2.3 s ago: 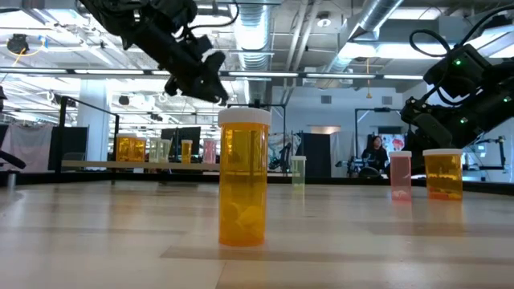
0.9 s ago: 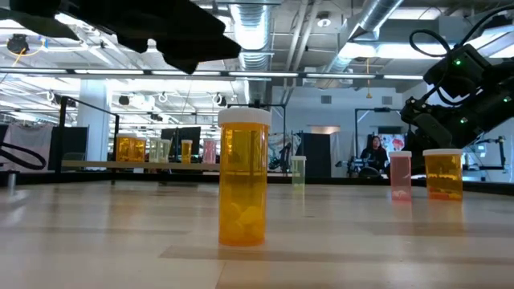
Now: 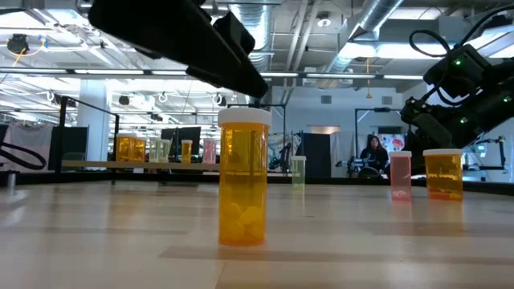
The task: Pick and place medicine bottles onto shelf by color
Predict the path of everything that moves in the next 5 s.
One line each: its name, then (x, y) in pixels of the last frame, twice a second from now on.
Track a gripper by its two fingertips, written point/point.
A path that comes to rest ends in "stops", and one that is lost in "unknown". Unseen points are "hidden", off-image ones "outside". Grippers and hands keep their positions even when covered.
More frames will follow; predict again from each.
slim amber pill bottle: (243, 177) (243, 177) (243, 177) (243, 177) (246, 177) (241, 169) (224, 152) (207, 134) (192, 127) (180, 139) (179, 145)
robot's left gripper: (262, 91)/(235, 74) (279, 101)/(243, 75) (279, 135)/(247, 114) (277, 162)/(245, 146) (270, 160)/(254, 151) (271, 141)/(257, 129) (259, 87)/(252, 79) (223, 102)/(223, 100) (189, 128)/(195, 128) (177, 135)/(185, 135) (180, 145)/(188, 144)

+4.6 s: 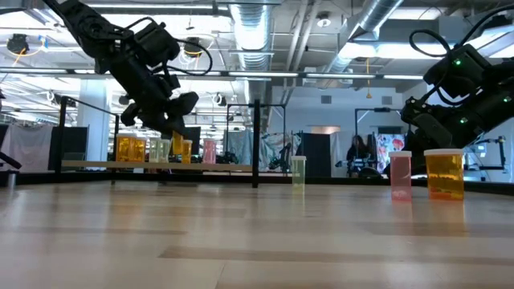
slim amber pill bottle: (177, 141) (179, 145) (181, 149) stops
robot's left gripper: (177, 137)/(185, 136) (180, 145)/(187, 145) (177, 145)/(185, 144) (178, 143)/(186, 142) (183, 148)/(191, 148) (179, 150)/(187, 150) (179, 150)/(187, 149) (179, 144)/(191, 144) (187, 112)/(198, 109) (209, 65)/(214, 56) (213, 55)/(216, 45)

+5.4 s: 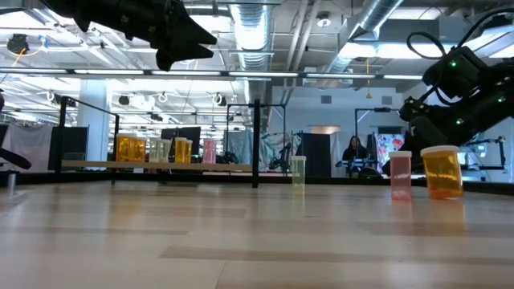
robot's left gripper: (214, 54)/(216, 43) (214, 52)/(217, 42) (213, 54)/(217, 45) (213, 55)/(217, 46) (211, 60)/(215, 51) (211, 61)/(215, 52) (209, 66)/(213, 57) stops
robot's right gripper: (382, 172)/(387, 175) (359, 125)/(365, 136) (346, 74)/(350, 93) (341, 89)/(351, 107) (401, 93)/(424, 110) (413, 108)/(437, 123) (425, 139)/(442, 148) (432, 143)/(445, 152) (425, 143)/(437, 152) (427, 142)/(437, 152) (432, 144)/(439, 153)

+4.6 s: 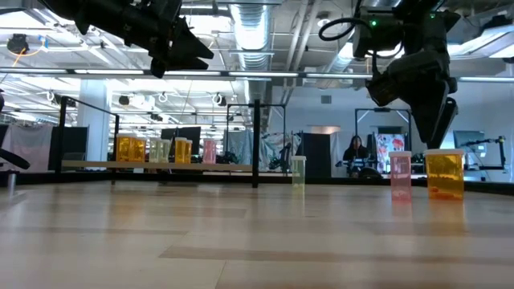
wide amber pill bottle: (444, 174) (446, 174) (455, 179) (465, 183) stops
robot's left gripper: (208, 67)/(213, 58) (208, 67)/(213, 58) (208, 67)/(213, 57) (207, 68)/(213, 59) (206, 71)/(212, 62) (205, 72)/(211, 63) (203, 74)/(209, 66) (201, 77)/(208, 69) stops
robot's right gripper: (427, 142)/(436, 152) (438, 149)/(445, 156) (441, 153)/(442, 160) (413, 150)/(416, 159) (414, 149)/(416, 159) (456, 147)/(445, 161) (452, 146)/(448, 161) (473, 161)/(446, 163) (478, 180)/(450, 179) (470, 180)/(446, 178) (455, 180)/(441, 179)

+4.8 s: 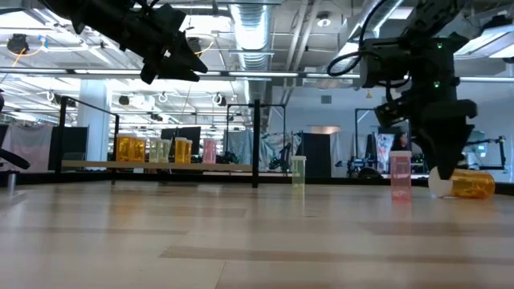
wide amber pill bottle: (462, 183) (462, 183) (462, 183) (462, 183) (450, 177) (367, 143) (280, 118) (219, 117) (166, 142) (147, 159) (149, 167)
robot's left gripper: (200, 80)/(206, 72) (197, 85)/(203, 78) stops
robot's right gripper: (452, 180)/(440, 179) (444, 183)/(430, 182) (460, 192)/(446, 189) (451, 191)/(441, 189) (449, 191)/(442, 189) (354, 146)/(354, 149) (270, 69)/(275, 81) (208, 98)/(216, 109) (144, 124)/(154, 136) (136, 137)/(148, 148) (137, 150)/(149, 159)

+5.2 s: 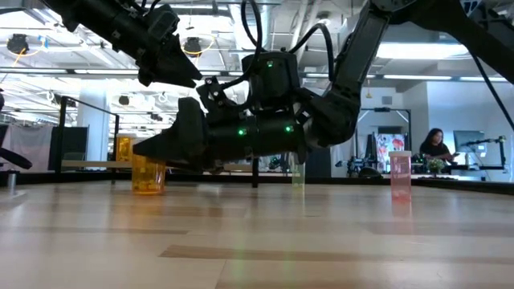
robot's left gripper: (196, 86)/(201, 79) (196, 86)/(201, 80) (195, 87)/(200, 80) (195, 88)/(200, 80) (191, 87)/(192, 77) (193, 80)/(193, 68) (199, 114)/(195, 104) (189, 128)/(179, 121) (176, 139)/(162, 134) (175, 139)/(157, 135) (165, 147)/(150, 143)
robot's right gripper: (137, 152)/(150, 161) (135, 154)/(149, 163) (134, 158)/(151, 170) (239, 119)/(238, 130) (313, 129)/(306, 141) (353, 86)/(343, 105) (352, 109)/(346, 121) (358, 126)/(356, 147) stops

